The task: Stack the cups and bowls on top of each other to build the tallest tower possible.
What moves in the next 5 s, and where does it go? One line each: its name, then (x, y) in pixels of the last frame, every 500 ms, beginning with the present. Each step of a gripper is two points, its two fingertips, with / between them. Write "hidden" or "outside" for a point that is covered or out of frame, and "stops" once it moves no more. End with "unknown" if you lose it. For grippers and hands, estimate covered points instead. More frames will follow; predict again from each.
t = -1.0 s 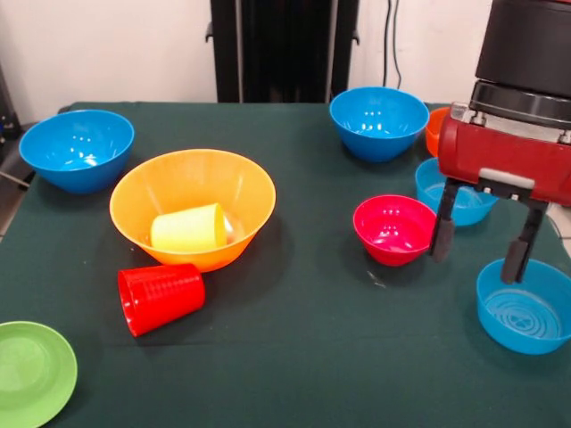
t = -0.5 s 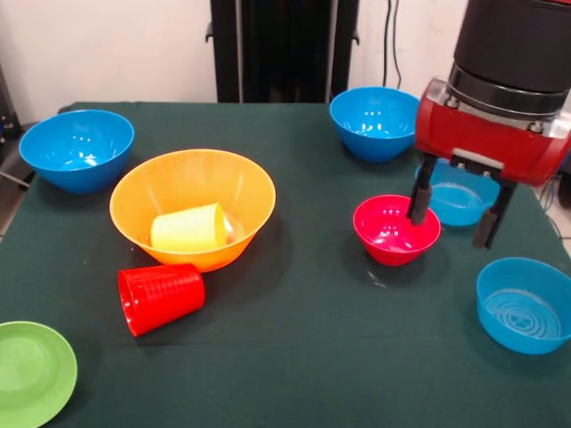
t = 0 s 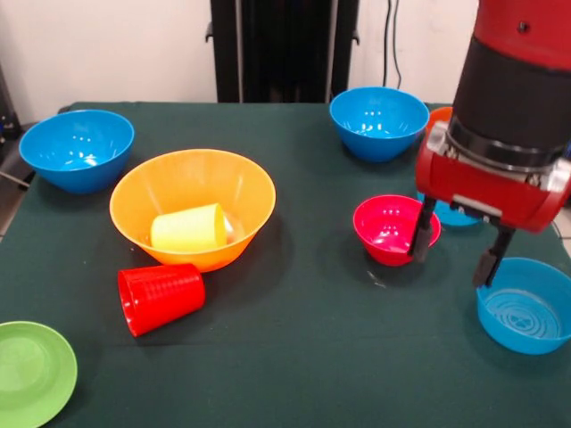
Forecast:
robot gripper: (417, 261)/(480, 286) (420, 293)/(480, 317) (436, 302)/(494, 325) (443, 304)/(500, 325) (456, 306)/(515, 327) (494, 300)/(554, 319) (497, 302)/(556, 320) (475, 306)/(532, 325) (444, 306)/(497, 325) (433, 308)/(485, 326) (434, 310)/(486, 327)

